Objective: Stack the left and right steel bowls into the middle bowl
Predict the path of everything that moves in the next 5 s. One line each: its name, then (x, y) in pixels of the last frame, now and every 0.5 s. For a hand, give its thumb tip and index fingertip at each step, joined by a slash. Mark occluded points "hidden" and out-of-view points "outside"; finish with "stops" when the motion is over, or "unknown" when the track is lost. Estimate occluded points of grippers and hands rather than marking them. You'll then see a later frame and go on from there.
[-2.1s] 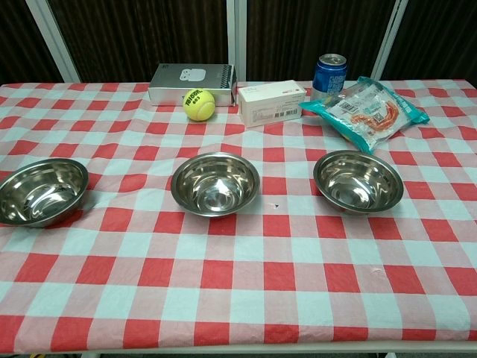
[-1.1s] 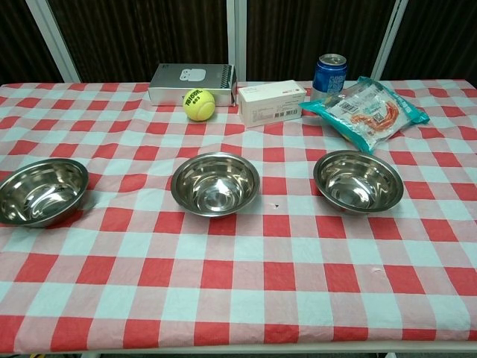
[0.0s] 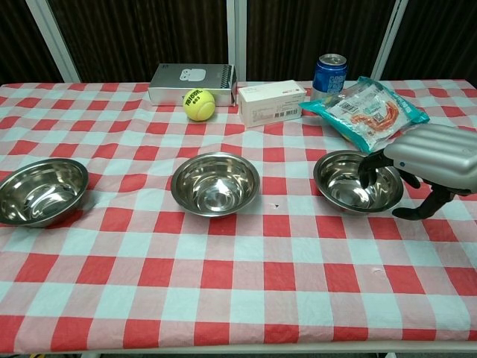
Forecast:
steel bowl: (359, 183) (360, 182) (365, 174) (362, 161) (326, 146) (256, 133) (220, 154) (216, 181) stops
right robot hand: (394, 213)/(364, 187) (387, 213)/(368, 195) (376, 209)/(369, 194) (370, 194)/(370, 179) (339, 176)/(340, 159) (275, 162)/(277, 148) (248, 180)/(239, 162) (269, 182)/(215, 145) outside outside outside

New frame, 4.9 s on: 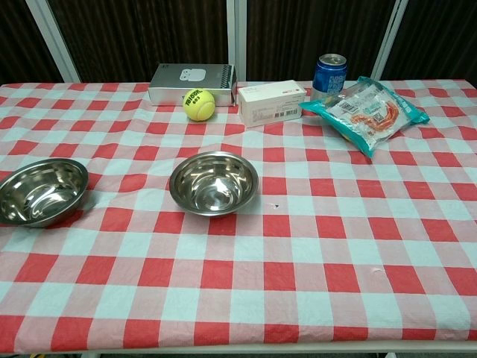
steel bowl: (41, 193) (41, 193) (41, 193) (41, 193) (39, 191) (34, 181) (56, 163) (140, 123) (201, 148) (213, 183) (213, 183)
left robot hand: outside (9, 239)/(57, 187) (7, 230)/(45, 189) (3, 236)/(32, 205) (18, 227)/(36, 206) (22, 218)/(16, 210) (45, 201)/(29, 193) (124, 160)/(113, 151) (181, 186)/(173, 178) (160, 199)/(198, 175) (67, 139)/(96, 97)

